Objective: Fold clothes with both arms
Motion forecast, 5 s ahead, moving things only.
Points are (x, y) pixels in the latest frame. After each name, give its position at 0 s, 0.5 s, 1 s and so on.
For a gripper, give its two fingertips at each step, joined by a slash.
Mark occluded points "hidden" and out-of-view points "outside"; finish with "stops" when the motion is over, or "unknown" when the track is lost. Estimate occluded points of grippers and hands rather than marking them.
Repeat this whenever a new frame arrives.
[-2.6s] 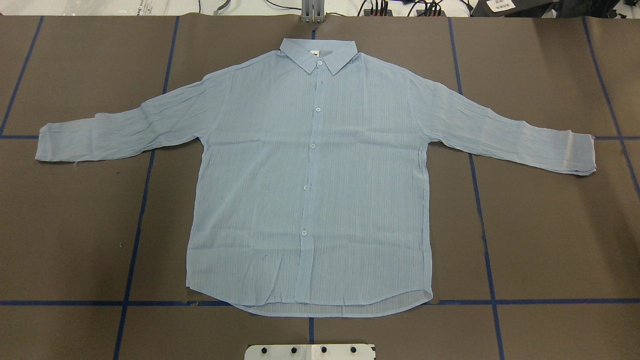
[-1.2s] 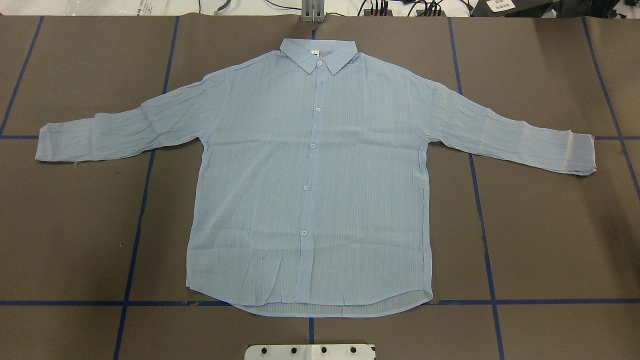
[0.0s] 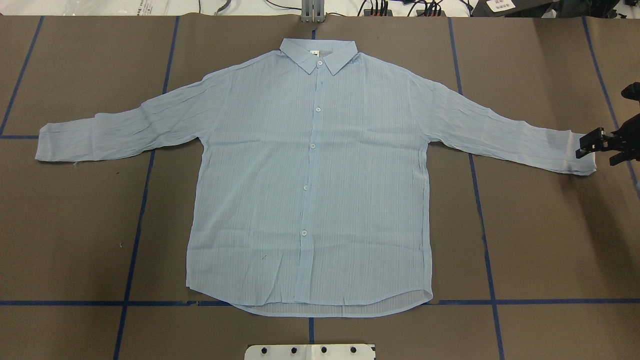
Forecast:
light blue button-up shirt: (314, 177) (314, 177) (314, 177) (313, 177) (312, 177) (309, 177) (303, 178) (298, 178) (293, 179) stops
robot's right gripper: (579, 155)/(612, 161) (575, 158)/(603, 165) (577, 161)/(599, 166) (585, 163)/(585, 163) (576, 153)/(576, 153) (543, 124)/(544, 124) (457, 105)/(458, 105) (349, 99)/(349, 99) (303, 102)/(303, 103) (288, 105)/(289, 105) (281, 107)/(281, 107)

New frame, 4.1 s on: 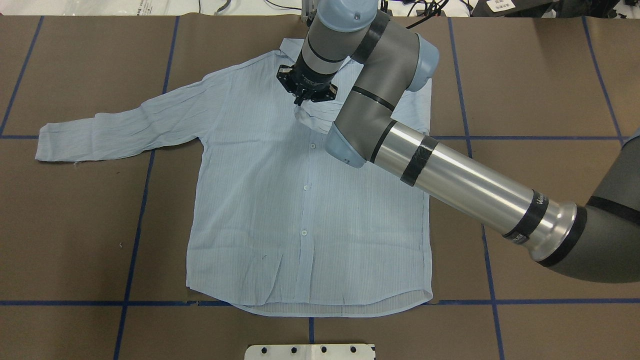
robot's left gripper: outside outside outside outside outside/(4, 135) (11, 143)/(42, 146) (19, 152)/(46, 154) (26, 156)/(47, 157) (32, 157)/(49, 158) (52, 152)/(52, 152) (116, 125)/(116, 125)
robot's right gripper: (298, 102)/(299, 103) (286, 105)/(287, 105) (280, 109)/(281, 110) (267, 114)/(279, 119) (278, 93)/(311, 111) (352, 86)/(384, 106) (371, 88)/(403, 108) (374, 87)/(405, 107) (375, 87)/(406, 107) (378, 89)/(409, 109) (397, 99)/(429, 116)

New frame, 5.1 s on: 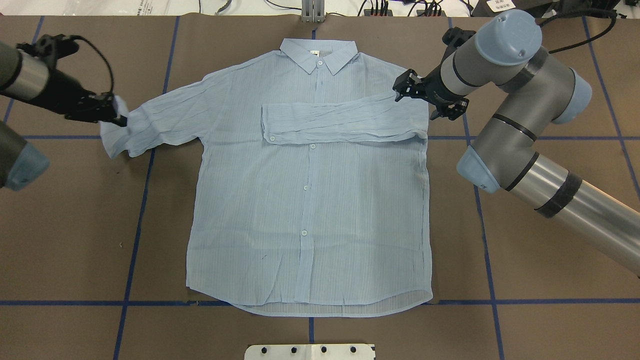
light blue button-up shirt: (298, 180) (306, 181) (312, 182) stops
robot's left gripper: (131, 123)/(131, 122) (246, 127)/(246, 127) (314, 112)/(314, 112) (351, 108)/(351, 108) (365, 139)/(381, 129) (348, 153)/(376, 137) (276, 173)/(304, 167) (264, 175)/(292, 170) stops
robot's right gripper: (401, 101)/(433, 116) (428, 101)/(461, 115) (444, 102)/(477, 116) (449, 101)/(482, 114) (462, 106)/(495, 120) (456, 137)/(490, 153) (409, 216)/(442, 238) (407, 283)/(439, 306) (414, 284)/(443, 305) (419, 276)/(444, 295) (418, 280)/(433, 291)

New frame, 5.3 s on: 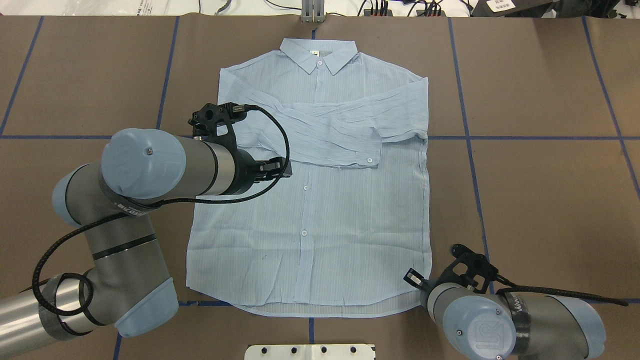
light blue button-up shirt: (315, 184) (317, 184) (320, 184) (321, 184) (322, 184) (322, 184) (324, 189) (329, 207) (330, 196) (330, 168) (327, 149)
robot's left gripper: (258, 180)/(286, 175) (237, 230)/(264, 222) (210, 259)/(237, 252) (201, 279)/(226, 271) (198, 291)/(220, 284) (205, 291)/(211, 289) (209, 293)/(209, 293) (205, 320)/(205, 320) (221, 275)/(221, 275) (213, 197)/(213, 197) (208, 152)/(209, 152)
robot's right gripper: (425, 283)/(425, 284) (435, 283)/(435, 283) (451, 285)/(452, 286) (455, 286)/(455, 286) (455, 286)/(455, 286) (455, 286)/(455, 286) (455, 292)/(455, 292) (467, 311)/(467, 311) (467, 260)/(467, 260) (470, 194)/(470, 194) (456, 139)/(457, 139)

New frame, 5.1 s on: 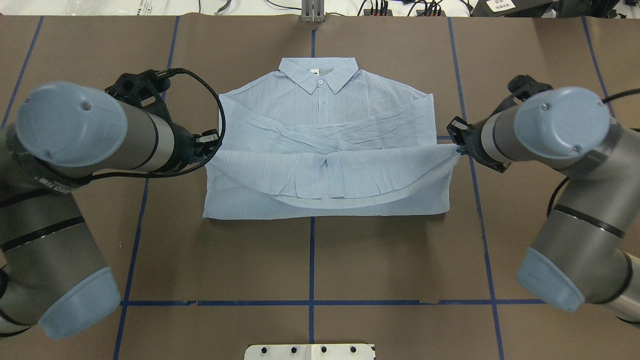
light blue button-up shirt: (327, 147) (327, 142) (326, 137) stops
robot's left gripper: (211, 147)/(211, 147) (228, 113)/(229, 113) (224, 97)/(224, 97) (220, 91)/(220, 91) (223, 89)/(223, 88) (222, 88)/(222, 88) (219, 90)/(219, 90) (214, 89)/(220, 87) (207, 88)/(219, 84) stops
robot's right gripper: (455, 133)/(455, 133) (442, 106)/(442, 106) (439, 94)/(439, 94) (441, 96)/(441, 96) (440, 97)/(440, 97) (438, 97)/(439, 97) (437, 96)/(437, 96) (426, 89)/(440, 99) (426, 118)/(445, 134) (427, 158)/(447, 175) (429, 171)/(450, 188)

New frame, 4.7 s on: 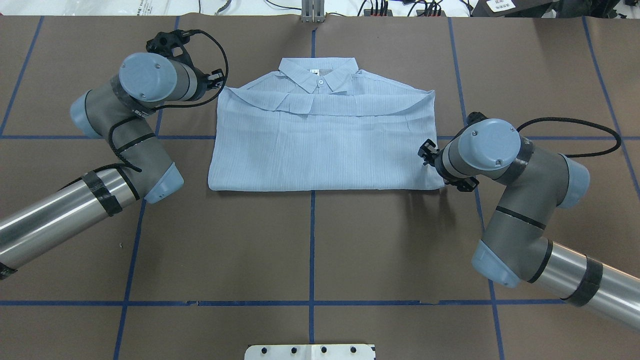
light blue button-up shirt: (325, 132) (325, 132) (325, 132) (331, 143) (355, 184) (379, 225) (397, 256) (397, 256) (397, 256) (397, 256) (379, 238)
robot's left gripper: (204, 89)/(217, 85) (205, 88)/(218, 84) (206, 87)/(218, 83) (206, 87)/(219, 82) (208, 90)/(221, 85) (223, 128)/(236, 121) (253, 217)/(269, 208) (259, 250)/(278, 240) (264, 244)/(282, 234) (263, 239)/(278, 230) (266, 209)/(268, 208)
robot's right gripper: (427, 162)/(447, 180) (430, 173)/(451, 190) (432, 182)/(439, 189) (434, 187)/(435, 188) (457, 254)/(457, 254) outside outside (419, 251)/(454, 283) (413, 206)/(444, 237) stops

